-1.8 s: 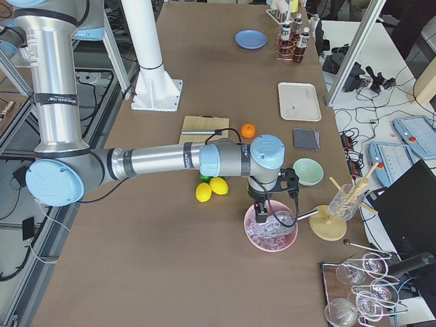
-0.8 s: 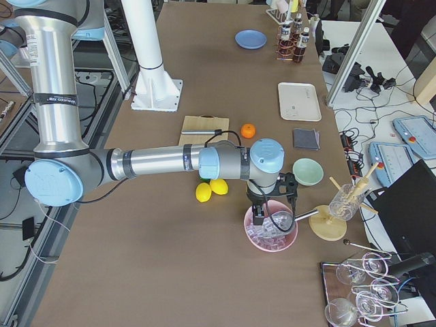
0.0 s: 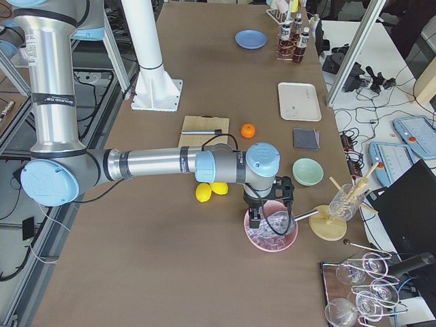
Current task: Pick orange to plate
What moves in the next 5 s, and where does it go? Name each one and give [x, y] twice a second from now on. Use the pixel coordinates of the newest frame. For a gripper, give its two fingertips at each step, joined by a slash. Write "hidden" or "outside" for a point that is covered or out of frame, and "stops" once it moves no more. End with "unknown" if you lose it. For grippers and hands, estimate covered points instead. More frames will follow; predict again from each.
robot's left gripper: outside outside outside outside outside outside outside [258, 7]/[254, 11] [255, 20]/[252, 24] [255, 27]/[251, 32] [253, 29]/[249, 33]
robot's right gripper: [252, 199]/[253, 223] [256, 195]/[258, 219] [257, 190]/[259, 214] [258, 188]/[261, 211] [259, 184]/[262, 208] [260, 182]/[262, 206] [261, 180]/[263, 204] [265, 171]/[268, 194] [270, 159]/[273, 181] [272, 155]/[274, 177] [272, 154]/[274, 175]

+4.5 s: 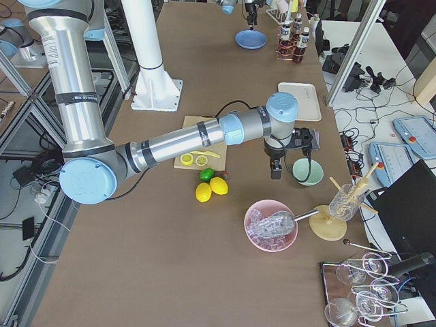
blue plate: [251, 40] [251, 40] [251, 40] [251, 40] [252, 41] [252, 41] [255, 37] [254, 41] [249, 56] [244, 72] [235, 86]
robot's left gripper: [254, 27]/[251, 32] [253, 29]/[249, 33] [252, 30]/[249, 34] [251, 32]/[249, 35] [251, 34]/[251, 35] [254, 35]/[254, 35] [257, 32]/[257, 32] [257, 30]/[257, 30] [253, 44]/[253, 44] [247, 64]/[247, 64] [236, 78]/[236, 78]
robot's right gripper: [272, 155]/[274, 177] [272, 154]/[274, 175] [272, 152]/[275, 174] [272, 151]/[275, 172] [272, 150]/[274, 172] [273, 149]/[275, 170] [273, 147]/[274, 168] [278, 131]/[277, 150] [276, 120]/[274, 136] [270, 112]/[267, 127] [263, 114]/[260, 128]

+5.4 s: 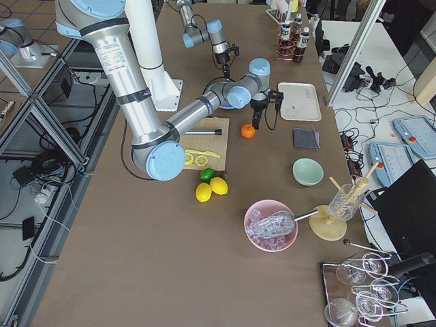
orange: [248, 131] [248, 131] [248, 131] [248, 131] [248, 131] [249, 126] [251, 121] [251, 115] [241, 105] [233, 97] [229, 97]
robot's left gripper: [230, 85]/[230, 85] [226, 88]/[226, 88] [228, 83]/[227, 86] [236, 71]/[235, 75] [241, 67]/[240, 71] [242, 66]/[241, 71] [242, 65]/[241, 70] [252, 53]/[250, 58] [260, 32]/[255, 38] [261, 27]/[257, 33] [260, 26]/[257, 33]
robot's right gripper: [260, 115]/[256, 129] [259, 116]/[256, 130] [257, 119]/[254, 132] [251, 120]/[248, 133] [251, 123]/[248, 136] [252, 123]/[249, 136] [252, 125]/[250, 134] [255, 110]/[253, 119] [246, 97]/[243, 106] [234, 94]/[232, 102] [228, 92]/[226, 100]

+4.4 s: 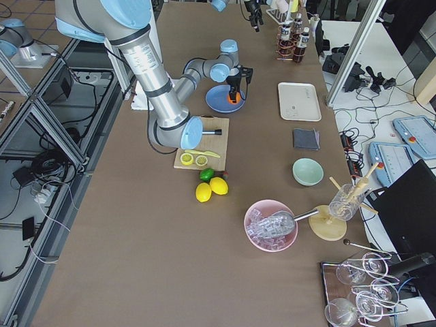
orange: [234, 97] [230, 97] [226, 96] stops
robot's left gripper: [261, 27]/[257, 33] [260, 26]/[257, 33] [260, 26]/[257, 33] [256, 23]/[253, 30] [254, 5]/[250, 13] outside outside outside stops
robot's right gripper: [237, 94]/[234, 102] [229, 92]/[227, 100] [228, 91]/[226, 101] [231, 82]/[228, 93] [243, 89]/[241, 101] [255, 123]/[257, 137] [256, 173]/[258, 195] [239, 207]/[237, 233] [233, 212]/[230, 238] stops

